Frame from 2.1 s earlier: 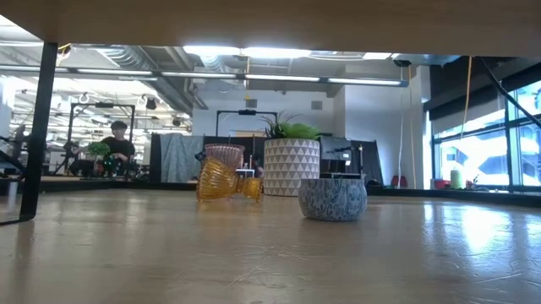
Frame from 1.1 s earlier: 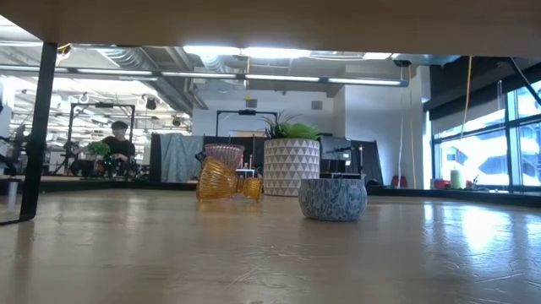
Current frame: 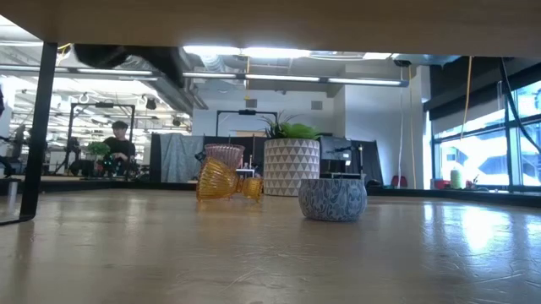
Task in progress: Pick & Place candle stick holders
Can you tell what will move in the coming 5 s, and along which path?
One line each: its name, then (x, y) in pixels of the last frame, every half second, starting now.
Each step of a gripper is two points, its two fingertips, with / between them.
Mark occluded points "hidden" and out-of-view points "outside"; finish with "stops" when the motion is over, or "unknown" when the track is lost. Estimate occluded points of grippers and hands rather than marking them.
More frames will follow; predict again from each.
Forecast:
left gripper: (179, 87)/(183, 85) (177, 116)/(181, 114) (194, 116)/(198, 113) (216, 108)/(220, 105) (231, 104)/(234, 100) (219, 110)/(222, 108) (206, 117)/(211, 115) (208, 131)/(218, 126) (209, 142)/(222, 135) (205, 141)/(219, 133) (200, 139)/(216, 130)

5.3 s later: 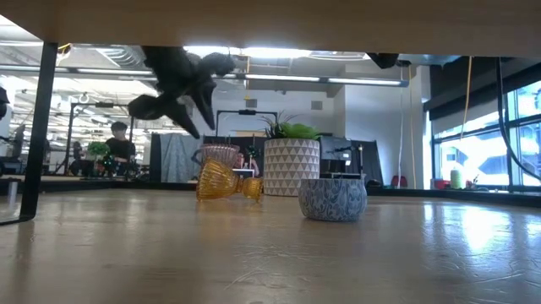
amber ribbed glass candle holder: (227, 182) (227, 182) (227, 182) (227, 182) (227, 182) (227, 182) (229, 138) (230, 93) (232, 58) hidden hidden
left gripper: (198, 139)/(214, 129) (185, 138)/(201, 129) (198, 153)/(215, 141) (201, 156)/(216, 144) (203, 165)/(216, 153) (207, 165)/(221, 153) outside outside outside outside outside

